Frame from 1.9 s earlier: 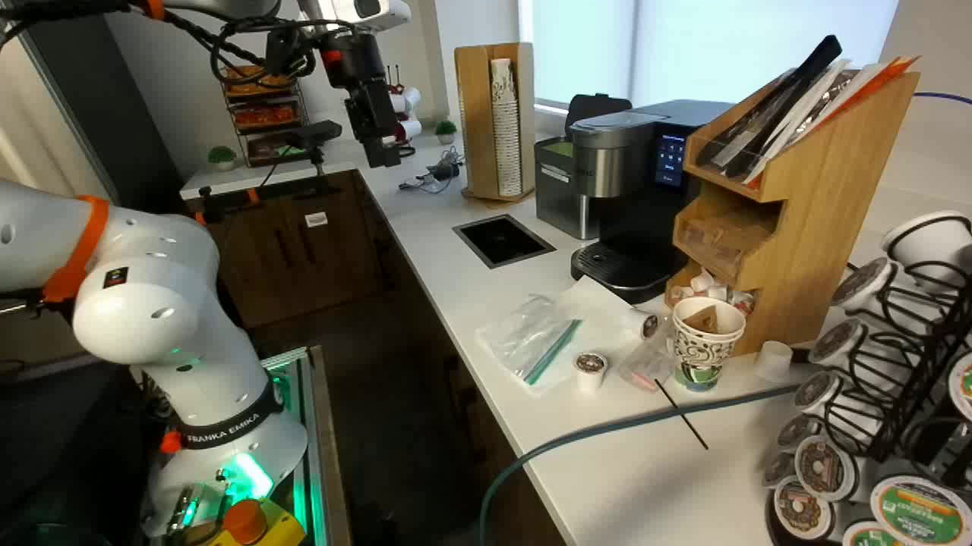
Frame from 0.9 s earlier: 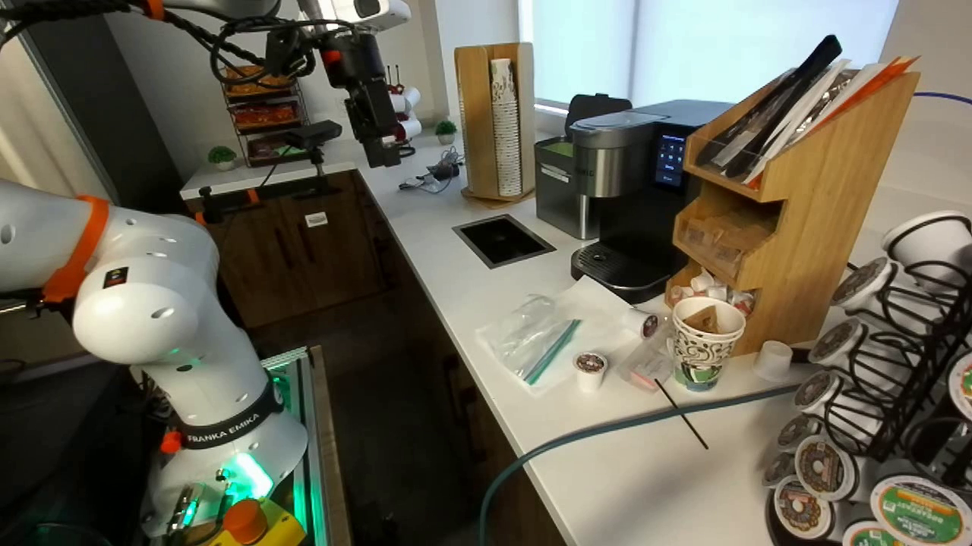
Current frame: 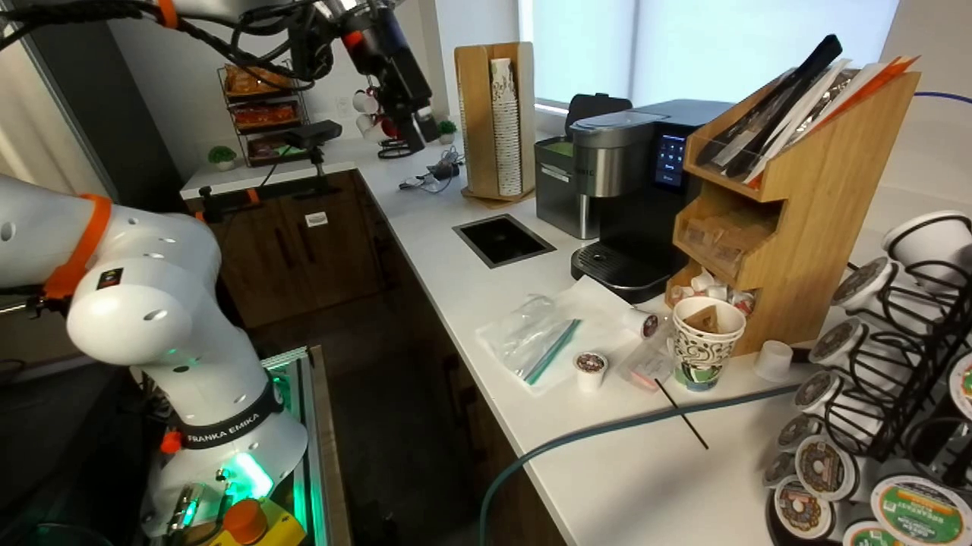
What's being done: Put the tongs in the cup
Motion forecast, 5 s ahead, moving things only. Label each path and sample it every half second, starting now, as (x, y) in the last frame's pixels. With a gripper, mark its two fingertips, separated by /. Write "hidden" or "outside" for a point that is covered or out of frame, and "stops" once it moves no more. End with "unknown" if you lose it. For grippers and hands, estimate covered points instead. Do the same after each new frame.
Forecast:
gripper: (440, 139)/(425, 152) (565, 116)/(547, 142) (579, 111)/(562, 135) (695, 99)/(669, 100) (758, 97)/(720, 90) (757, 92)/(719, 85) (773, 86)/(733, 81) (782, 103)/(745, 86) (792, 111)/(753, 95) (793, 120)/(753, 104) (787, 121)/(764, 112)

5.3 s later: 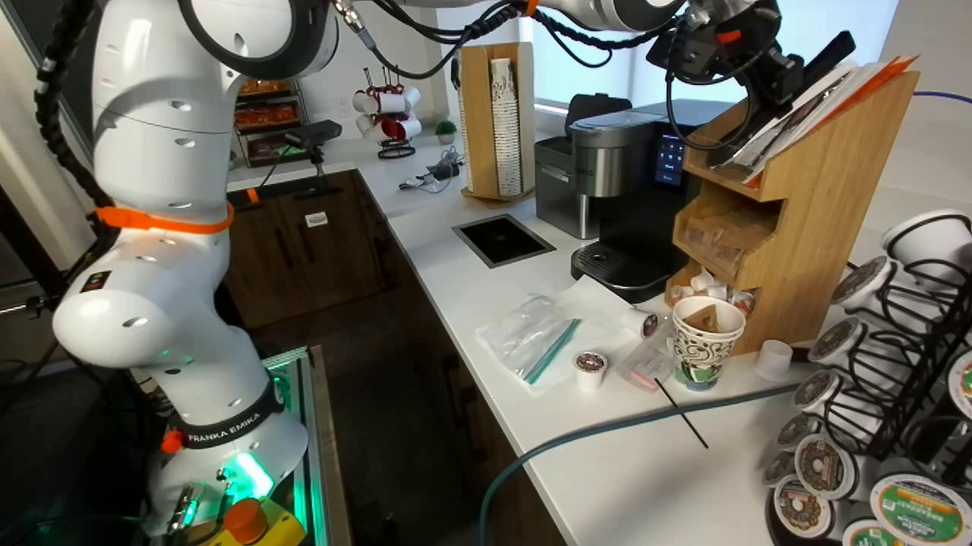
black tongs: (779, 97) (776, 71) (764, 64) (771, 60) (778, 57) (776, 59) (773, 59) (763, 59) (750, 70) (748, 51) (746, 5)
white paper-wrapped straw: (791, 111) (795, 84) (785, 80) (795, 73) (805, 65) (803, 68) (801, 69) (790, 74) (773, 87) (771, 80) hidden
gripper: (786, 114)/(772, 109) (790, 71)/(777, 70) (773, 76)/(760, 75) (776, 75)/(764, 73) (793, 60)/(780, 59) (787, 68)/(774, 65) (785, 66)/(773, 63) (774, 70)/(762, 68) (757, 85)/(745, 82) (769, 50)/(757, 50) outside

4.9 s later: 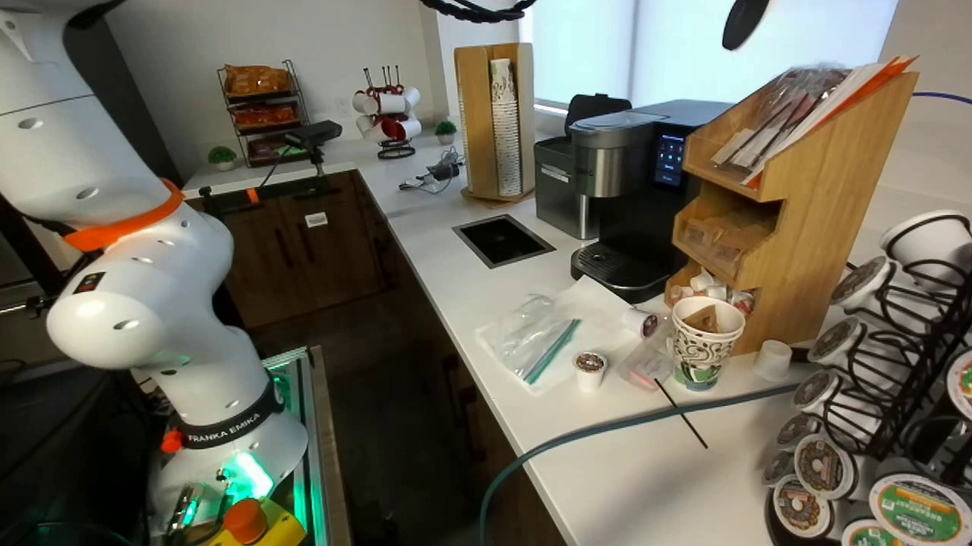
black tongs: (752, 5) (708, 5) (674, 5) (698, 14) (673, 88) (667, 129) (664, 131) (657, 152) (657, 153) (643, 160) (629, 178)
white paper-wrapped straw: hidden hidden (680, 5) (720, 12) (703, 103) (690, 149) (689, 148) (686, 163) (686, 162) (669, 168) (651, 183)
gripper: outside outside outside outside (678, 85)/(683, 93) (669, 132)/(673, 138) (666, 135)/(669, 139) (664, 160)/(665, 162) (670, 153)/(668, 154) (647, 160)/(643, 160) (631, 177)/(627, 176)

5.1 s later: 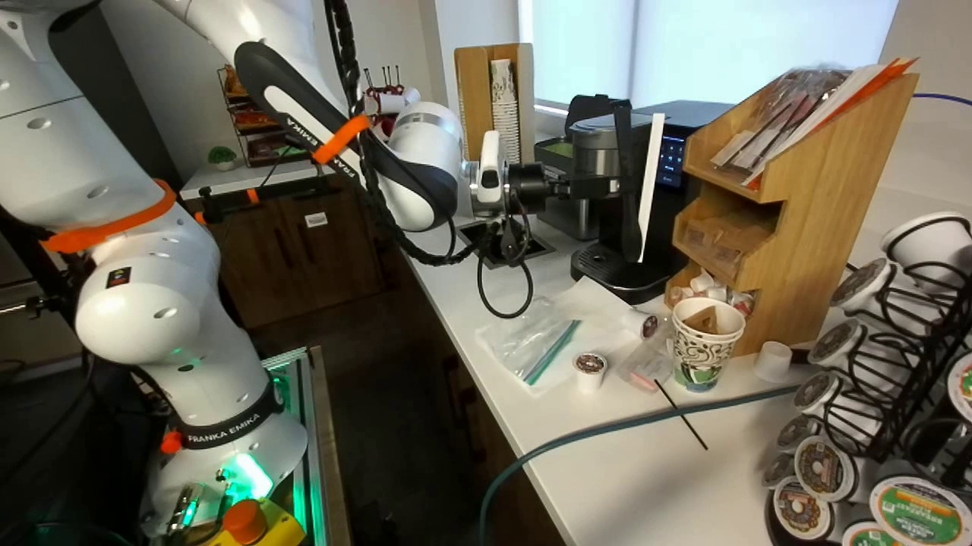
black tongs: (627, 181) (658, 190) (688, 199) (698, 214) (705, 231) (703, 247) (704, 261) (705, 264) (703, 263) (709, 267) (694, 283)
white paper-wrapped straw: (649, 185) (684, 194) (720, 204) (728, 219) (732, 235) (731, 254) (732, 268) (730, 286) (720, 315) (726, 310) (722, 298)
gripper: (634, 182)/(631, 181) (668, 229)/(667, 226) (696, 203)/(693, 199) (711, 226)/(708, 220) (711, 238)/(708, 232) (708, 266)/(707, 260) (706, 278)/(705, 272) (711, 288)/(707, 275) (700, 283)/(694, 262) (697, 256)/(690, 236) (656, 242)/(641, 228)

